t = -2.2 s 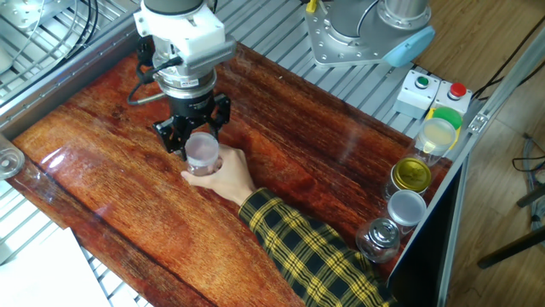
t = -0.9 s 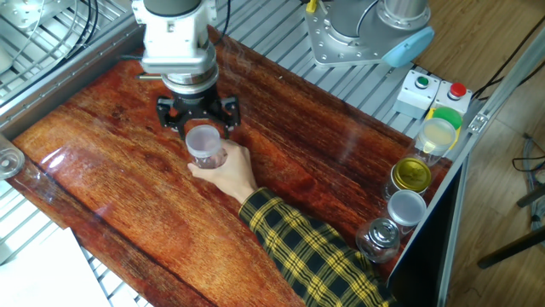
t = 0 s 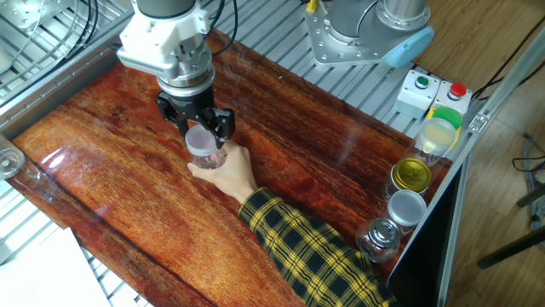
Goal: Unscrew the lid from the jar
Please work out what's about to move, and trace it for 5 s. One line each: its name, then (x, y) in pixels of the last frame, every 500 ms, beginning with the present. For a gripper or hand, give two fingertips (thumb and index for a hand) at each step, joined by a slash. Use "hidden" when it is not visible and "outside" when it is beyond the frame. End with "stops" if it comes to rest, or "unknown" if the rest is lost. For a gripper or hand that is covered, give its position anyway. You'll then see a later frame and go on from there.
gripper: (220, 145)/(188, 135) (216, 144)/(188, 133) (212, 145)/(190, 137) (212, 146)/(187, 144) (210, 145)/(186, 149) (204, 143)/(182, 152) (210, 141)/(180, 155) (220, 137)/(185, 152) (230, 132)/(192, 139) (233, 133)/(197, 129) (231, 138)/(200, 128)

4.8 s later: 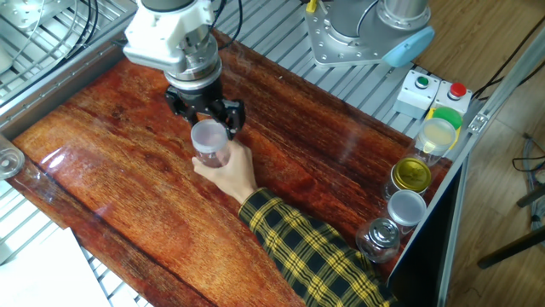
translucent plastic lid: (209, 136) (209, 134) (210, 134) (208, 135) (204, 136) (201, 142) stops
clear plastic jar: (211, 148) (212, 148) (213, 148) (211, 148) (209, 149) (204, 154) (200, 158) stops
human hand: (193, 159)/(214, 138) (195, 157)/(215, 137) (196, 156)/(216, 136) (195, 157)/(215, 136) (192, 159)/(212, 138) (187, 165)/(209, 144) (183, 169)/(206, 148) stops
gripper: (232, 136)/(199, 128) (232, 140)/(203, 129) (230, 137)/(202, 125) (227, 136)/(201, 124) (217, 137)/(200, 128) (215, 145)/(198, 139) (210, 144)/(190, 143) (210, 140)/(190, 143) (209, 142)/(192, 149) (202, 144)/(188, 153) (198, 139)/(179, 154)

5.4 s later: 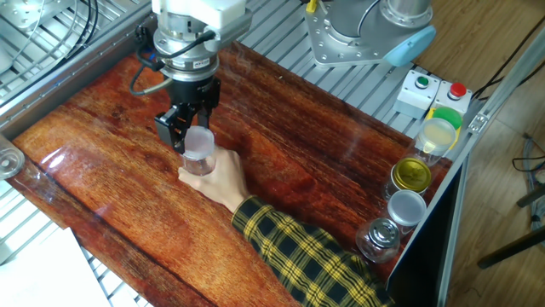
human hand: (180, 168)/(203, 148) (184, 168)/(204, 146) (187, 167)/(204, 144) (187, 167)/(205, 143) (189, 164)/(208, 143) (190, 162)/(210, 143) (190, 161)/(210, 142) (189, 162)/(210, 142) (188, 163)/(209, 143) (183, 167)/(205, 147) (183, 170)/(202, 148)
gripper: (199, 133)/(177, 151) (201, 125)/(174, 145) (214, 112)/(179, 124) (232, 121)/(195, 119) (230, 136)/(199, 126) (226, 140)/(197, 127) (223, 142)/(194, 128) (219, 145)/(194, 132) (214, 144)/(196, 135) (207, 145)/(189, 140) (204, 145)/(183, 147)

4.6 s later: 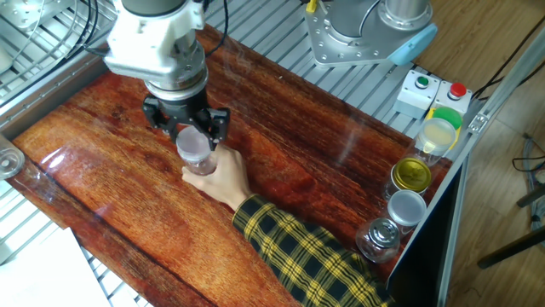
translucent plastic lid: (193, 143) (191, 145) (189, 131) (189, 114) (194, 102) (206, 103) (211, 116) (213, 128) (212, 133) (216, 139) (216, 139)
clear plastic jar: (198, 156) (197, 159) (199, 156) (201, 154) (201, 153) (204, 162) (215, 197) (211, 216) (208, 226) stops
human hand: (183, 167)/(204, 147) (183, 171)/(202, 148) (184, 171)/(202, 147) (184, 167)/(200, 146) (181, 167)/(199, 149) (183, 179)/(198, 158) (197, 219)/(214, 183) (200, 242)/(211, 195) (203, 261)/(197, 200) (224, 267)/(208, 200) (217, 264)/(217, 209)
gripper: (206, 146)/(187, 142) (202, 144)/(181, 147) (197, 130)/(179, 138) (199, 112)/(181, 118) (202, 103)/(188, 102) (215, 104)/(202, 101) (221, 118)/(209, 114) (224, 133)/(206, 129) (229, 137)/(200, 129) (228, 135)/(196, 127) (226, 130)/(195, 123)

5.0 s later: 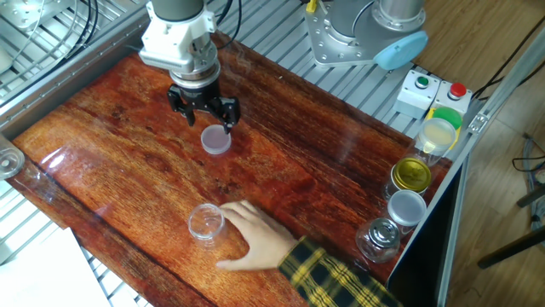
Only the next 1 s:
human hand: (217, 264)/(217, 209) (222, 266)/(238, 212) (249, 241)/(238, 210)

